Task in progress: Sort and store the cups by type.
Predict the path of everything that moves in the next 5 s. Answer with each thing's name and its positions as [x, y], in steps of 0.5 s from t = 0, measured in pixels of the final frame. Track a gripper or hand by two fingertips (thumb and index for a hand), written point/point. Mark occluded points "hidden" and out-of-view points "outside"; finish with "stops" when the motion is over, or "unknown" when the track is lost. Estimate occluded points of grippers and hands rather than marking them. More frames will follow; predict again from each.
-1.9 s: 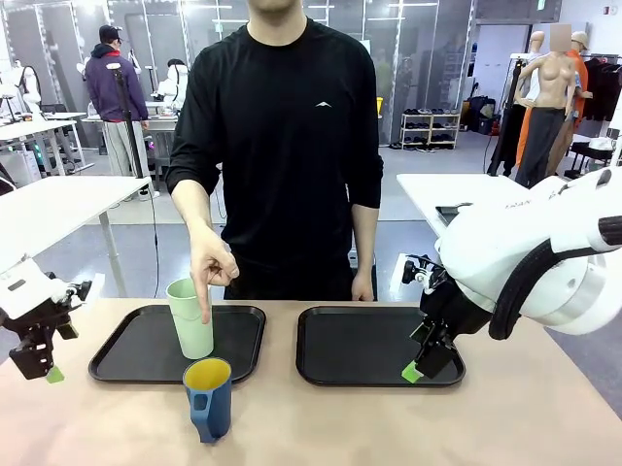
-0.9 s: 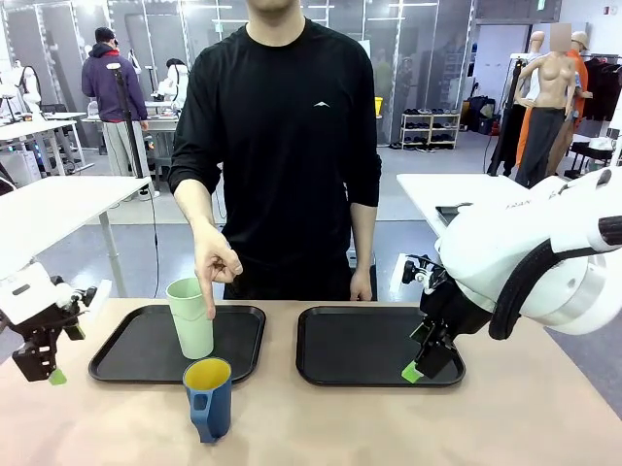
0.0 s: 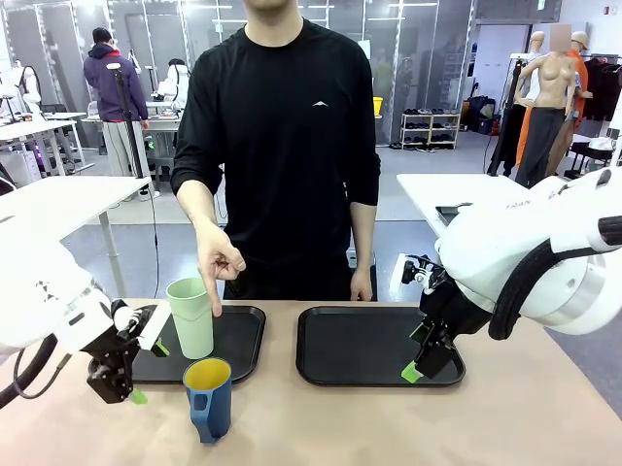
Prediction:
hand on the left: [242, 268]/[217, 315] [241, 268]/[216, 315] [242, 269]/[217, 315] [244, 269]/[220, 316] [245, 268]/[221, 315] [247, 268]/[223, 315] [248, 270]/[224, 317] [250, 272]/[225, 318] [252, 272]/[228, 318] stops
robot's left gripper: [142, 399]/[164, 356] [156, 422]/[180, 378] [162, 426]/[182, 380] [163, 419]/[182, 374] [152, 420]/[172, 376] [149, 392]/[169, 351] [148, 392]/[168, 351] [149, 392]/[169, 352] [159, 392]/[177, 356] [169, 396]/[187, 360] [177, 401]/[196, 365]

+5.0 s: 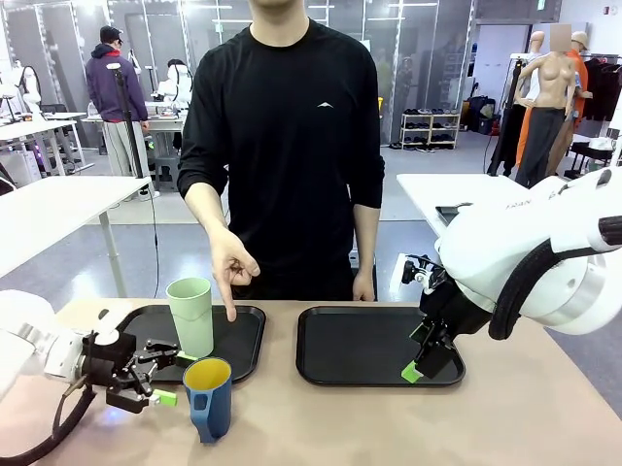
blue mug with yellow interior: [208, 398] [208, 398] [208, 398] [209, 398] [210, 397] [212, 396] [215, 395] [216, 395] [232, 390] [272, 378] [302, 362]
hand on the left: [257, 274]/[232, 319] [258, 261]/[230, 298] [249, 262]/[215, 306] [251, 261]/[216, 305] [250, 262]/[216, 306] [252, 250]/[228, 280] [254, 237]/[239, 255] [239, 263]/[231, 274] [222, 294]/[218, 304] stops
robot's left gripper: [177, 401]/[196, 365] [188, 409]/[208, 373] [192, 411]/[213, 375] [203, 417]/[225, 381] [212, 420]/[234, 384] [222, 419]/[240, 390] [228, 415]/[241, 396] [223, 419]/[241, 392] [235, 417]/[252, 390] [281, 403]/[292, 375] [322, 383]/[324, 356]

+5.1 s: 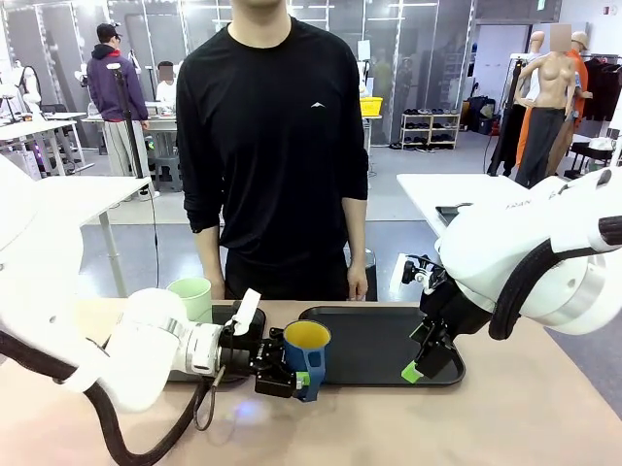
blue mug with yellow interior: [307, 358] [306, 362] [327, 323] [345, 312] [354, 319] [353, 321] [352, 320] [355, 328] stops
hand on the left: [224, 296]/[218, 307] [224, 296]/[219, 307] [228, 298]/[223, 308] [233, 296]/[227, 308] [236, 297]/[230, 309] [235, 296]/[229, 307] [229, 294]/[222, 305] [221, 291]/[216, 304] stops
hand on the right: [352, 295]/[359, 300] [348, 287]/[354, 292] [351, 288]/[356, 295] [356, 285]/[363, 294] [360, 287]/[367, 296] [360, 292]/[367, 301] [353, 298]/[362, 306] [342, 302]/[351, 311] [346, 301]/[355, 309] [350, 300]/[359, 308] [351, 300]/[360, 308]
robot's left gripper: [323, 380]/[324, 353] [322, 382]/[324, 356] [345, 339]/[340, 317] [366, 324]/[357, 305] [373, 333]/[362, 313] [370, 333]/[359, 312] [370, 333]/[359, 313] [371, 341]/[360, 321] [371, 343]/[360, 323] [370, 347]/[356, 323] [369, 349]/[354, 324]

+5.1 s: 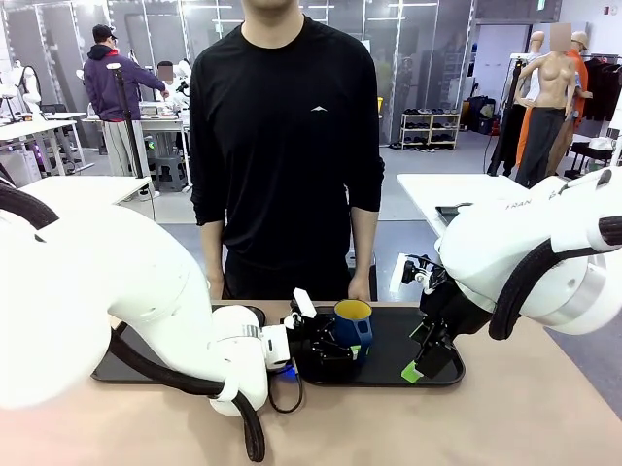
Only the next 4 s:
robot's left gripper: [369, 349]/[353, 324] [358, 347]/[342, 322] [351, 345]/[335, 320] [351, 350]/[334, 325] [347, 359]/[330, 333] [327, 361]/[310, 333] [307, 392]/[291, 359] [285, 386]/[270, 353] [290, 387]/[274, 355]

